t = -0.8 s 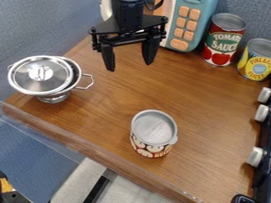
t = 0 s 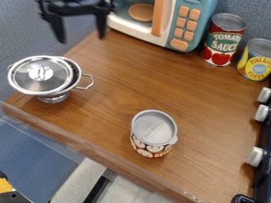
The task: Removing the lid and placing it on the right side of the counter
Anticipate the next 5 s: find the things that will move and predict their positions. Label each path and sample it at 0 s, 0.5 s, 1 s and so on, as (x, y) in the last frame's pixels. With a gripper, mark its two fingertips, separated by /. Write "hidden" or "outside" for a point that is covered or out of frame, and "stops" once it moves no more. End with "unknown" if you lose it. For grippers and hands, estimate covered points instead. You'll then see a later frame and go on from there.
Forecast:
round steel lid: (41, 75) (41, 75) (41, 75) (41, 75) (41, 75) (42, 76) (62, 66) (116, 47) (179, 73) (212, 89) (218, 91)
black robot gripper: (63, 43)/(102, 39) (24, 40)/(62, 41) (13, 54)/(49, 58) (18, 66)/(52, 72) (30, 72)/(49, 75) (40, 76)/(45, 77) (60, 65)/(64, 66) (112, 45)/(117, 45) (175, 72)/(180, 73) (209, 88)/(214, 89) (214, 88)/(227, 90)

